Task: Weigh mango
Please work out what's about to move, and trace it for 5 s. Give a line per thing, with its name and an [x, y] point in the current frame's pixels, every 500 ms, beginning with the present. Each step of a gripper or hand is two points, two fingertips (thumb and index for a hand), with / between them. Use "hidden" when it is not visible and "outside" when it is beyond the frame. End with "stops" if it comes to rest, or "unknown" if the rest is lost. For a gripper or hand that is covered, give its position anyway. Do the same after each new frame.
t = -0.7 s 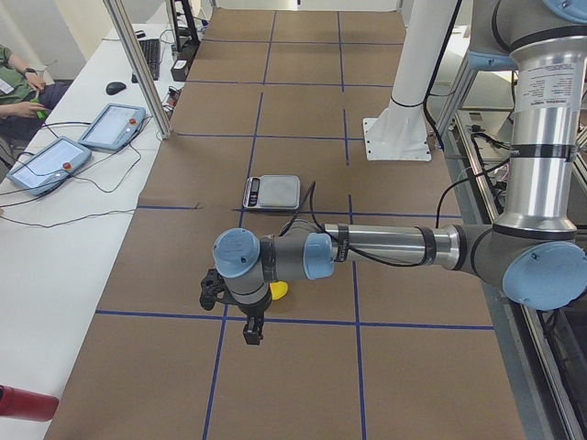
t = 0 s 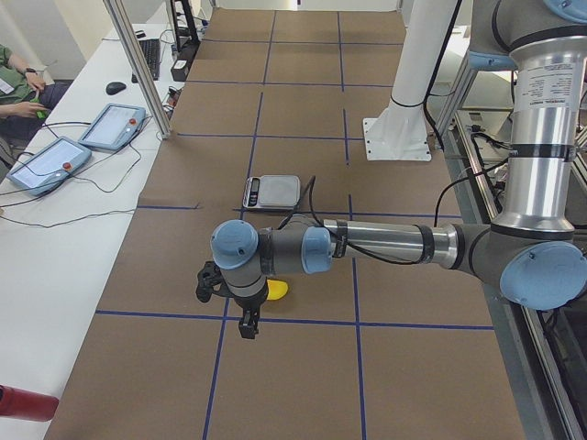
yellow mango: [268, 290] [268, 290] [268, 290] [268, 290] [268, 290] [268, 290] [268, 290] [267, 282] [266, 249] [266, 222] [268, 199]
black robot gripper: [248, 337]/[251, 328] [255, 326]/[258, 313] [263, 315]/[264, 298] [268, 305]/[269, 285] [267, 304]/[268, 284] [266, 304]/[267, 284] [266, 303]/[267, 284] [266, 294]/[268, 277] [265, 260]/[266, 243] [266, 232]/[267, 216] [269, 208]/[269, 195]

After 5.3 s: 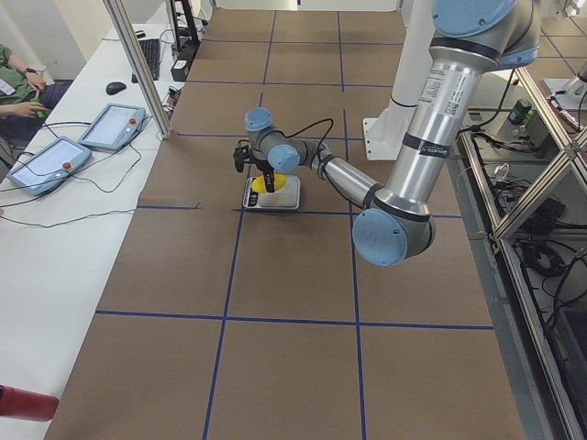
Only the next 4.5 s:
black robot gripper: [271, 192]/[271, 180] [260, 195]/[261, 184] [249, 198]/[251, 189] [239, 201]/[241, 194] [241, 247]/[245, 240] [246, 298]/[249, 290] [249, 330]/[252, 321] stops
human hand on the left: [41, 105]/[47, 110] [37, 106]/[42, 111] [32, 107]/[37, 112] [28, 108]/[33, 114] [27, 104]/[32, 110] [27, 100]/[31, 106] [38, 90]/[43, 97] [69, 72]/[75, 78] [90, 60]/[97, 66] [98, 59]/[105, 65]
human hand on the right: [34, 89]/[41, 92] outside outside outside outside outside outside outside [49, 70]/[50, 79] [71, 68]/[68, 73]

